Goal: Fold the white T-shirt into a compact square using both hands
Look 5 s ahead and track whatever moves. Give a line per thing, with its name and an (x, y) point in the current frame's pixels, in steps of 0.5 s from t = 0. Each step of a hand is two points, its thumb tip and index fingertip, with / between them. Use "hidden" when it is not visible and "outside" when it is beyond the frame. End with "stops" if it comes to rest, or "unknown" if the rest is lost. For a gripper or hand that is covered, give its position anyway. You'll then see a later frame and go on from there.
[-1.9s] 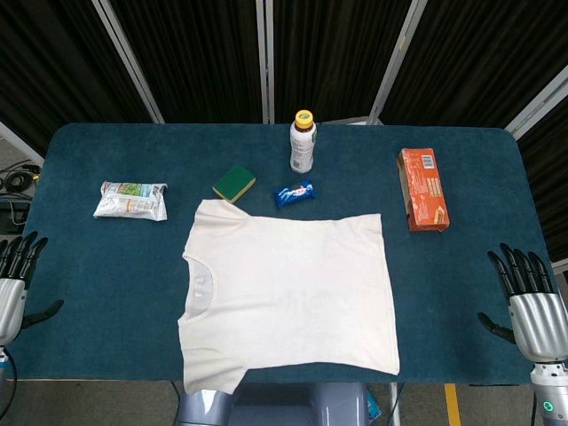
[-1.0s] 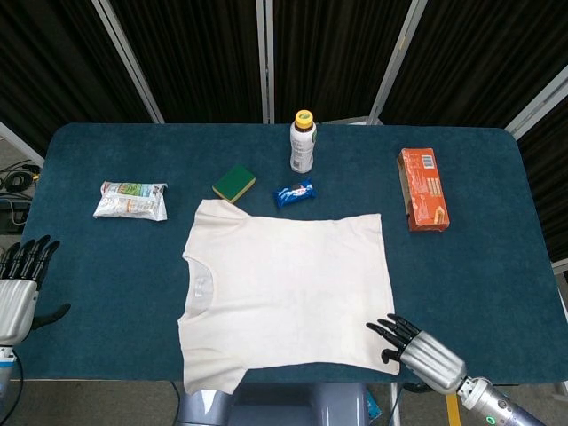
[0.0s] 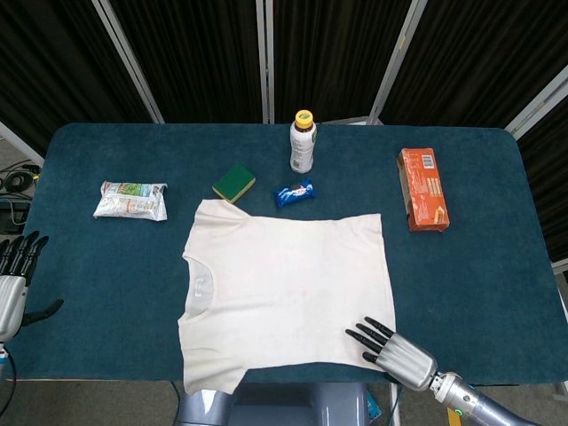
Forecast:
left robot hand: (61, 301)/(47, 238) (60, 301)/(46, 237) (64, 303)/(51, 240) (102, 335)/(104, 291) (141, 367)/(155, 338) (166, 374)/(179, 350) (181, 369)/(193, 350) (186, 364)/(199, 351) (189, 361)/(200, 352) (189, 361)/(198, 353) (177, 373)/(188, 363)
right robot hand: (384, 375)/(364, 356) (382, 366)/(367, 349) (382, 362)/(372, 352) (382, 359)/(372, 351) (382, 357)/(372, 349) (382, 356)/(374, 349) (382, 356)/(375, 349) (382, 356)/(375, 349) (382, 356)/(374, 349) (380, 357)/(372, 352) (377, 367)/(370, 362)

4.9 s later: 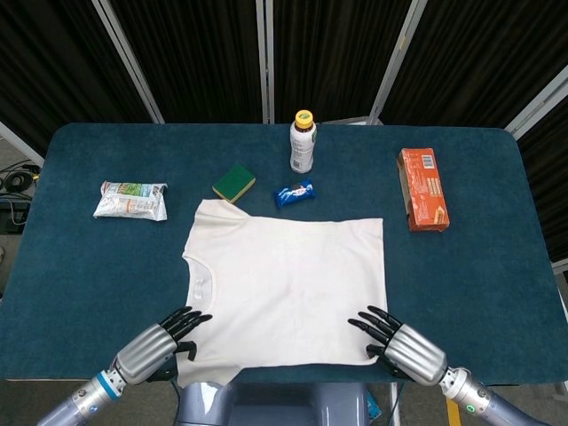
white T-shirt: (282, 294) (274, 311) (269, 327) (269, 324) (269, 306) (269, 295) (270, 290) stops
left robot hand: (180, 369)/(191, 359) (166, 390)/(176, 382) (157, 406)/(165, 400) (158, 385)/(167, 378) (167, 331)/(177, 320) (177, 290)/(188, 278) (182, 274)/(193, 262) (188, 270)/(199, 259) (194, 266)/(204, 257) (195, 263)/(205, 254) (193, 260)/(202, 250)
right robot hand: (377, 361)/(370, 357) (377, 388)/(370, 383) (376, 407)/(368, 403) (374, 388)/(367, 384) (368, 331)/(362, 327) (359, 288)/(355, 282) (358, 276)/(353, 270) (359, 270)/(355, 262) (360, 264)/(354, 254) (362, 266)/(344, 233) (390, 278)/(375, 239)

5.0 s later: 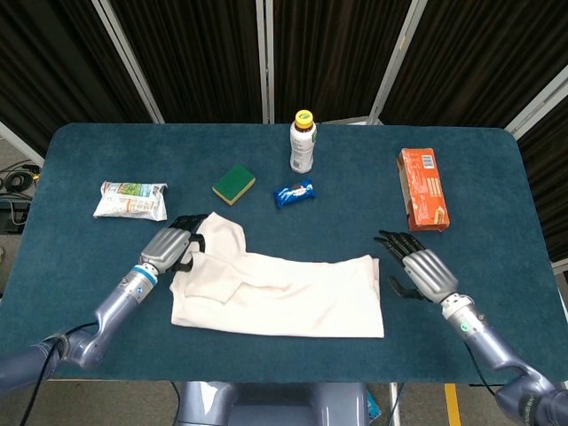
left robot hand: (193, 260)/(202, 250) (192, 256)/(201, 247) (180, 254)/(190, 239) (187, 262)/(193, 205) (188, 243)/(193, 185) (206, 230)/(209, 208) (214, 225)/(217, 209) (213, 228)/(215, 215) (212, 229)/(214, 219) (210, 224)/(212, 216) (208, 229)/(211, 222)
right robot hand: (390, 278)/(375, 239) (423, 293)/(415, 248) (427, 295)/(421, 249) (426, 296)/(419, 250) (428, 295)/(421, 248) (432, 291)/(424, 246) stops

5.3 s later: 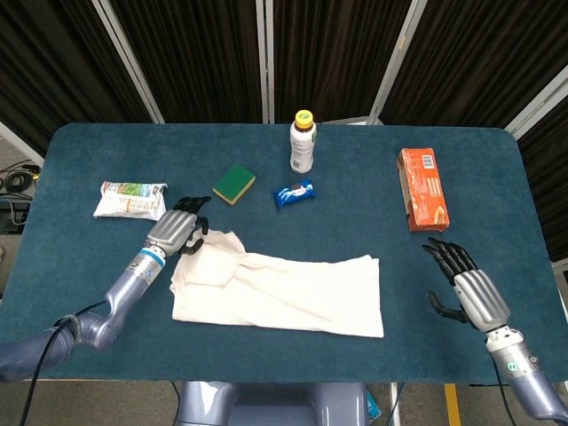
left robot hand: (201, 241)/(205, 233) (197, 256)/(201, 251) (195, 269)/(200, 265) (190, 277)/(197, 265) (174, 294)/(201, 242) (196, 281)/(215, 250) (211, 287)/(228, 265) (208, 299)/(226, 277) (197, 304)/(216, 284) (189, 306)/(208, 281) (164, 294)/(180, 246)
right robot hand: (430, 292)/(422, 246) (428, 293)/(421, 247) (429, 293)/(422, 247) (430, 292)/(423, 246) (430, 293)/(423, 246) (430, 294)/(425, 247) (434, 292)/(429, 244) (436, 291)/(432, 243) (436, 290)/(431, 243) (433, 293)/(427, 246) (422, 305)/(412, 258)

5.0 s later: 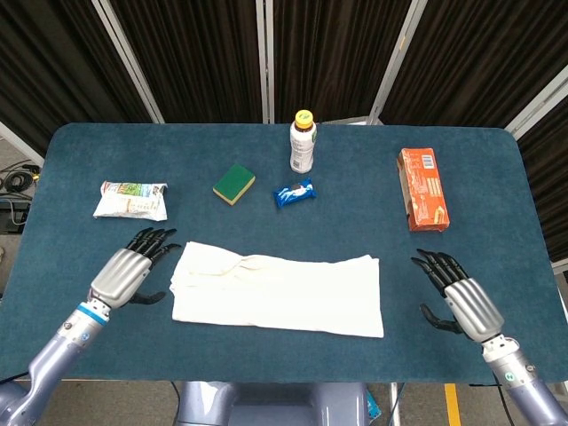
white T-shirt: (274, 290) (274, 290) (274, 290) (274, 290) (274, 290) (274, 290) (274, 290) (273, 290) (273, 290) (274, 290) (299, 292)
left robot hand: (164, 294)/(180, 246) (119, 286)/(118, 220) (109, 285)/(105, 219) (111, 284)/(107, 220) (113, 285)/(111, 221) (115, 285)/(113, 221) (116, 286)/(115, 223) (117, 288)/(117, 224) (118, 288)/(118, 225) (118, 288)/(118, 225) (121, 292)/(121, 228)
right robot hand: (422, 305)/(412, 258) (396, 328)/(367, 281) (379, 317)/(347, 285) (372, 304)/(342, 280) (375, 298)/(349, 280) (378, 295)/(356, 280) (373, 295)/(346, 278) (368, 290)/(339, 272) (363, 288)/(348, 281) (364, 288)/(357, 284) (394, 289)/(388, 286)

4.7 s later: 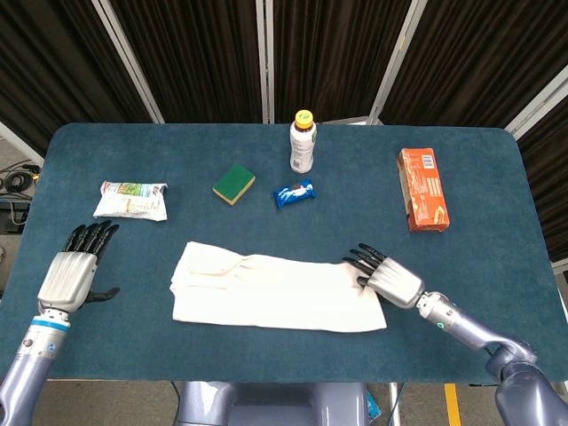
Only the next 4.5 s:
white T-shirt: (275, 290) (314, 294) (326, 295) (323, 294) (301, 292) (291, 291) (285, 291) (276, 291) stops
right robot hand: (367, 288)/(361, 284) (412, 290)/(406, 287) (415, 292)/(408, 288) (393, 289)/(387, 285) (335, 275)/(329, 271) (296, 268)/(289, 264) (261, 276)/(255, 272) (227, 276)/(211, 256) (250, 280)/(217, 253) (323, 281)/(284, 238)

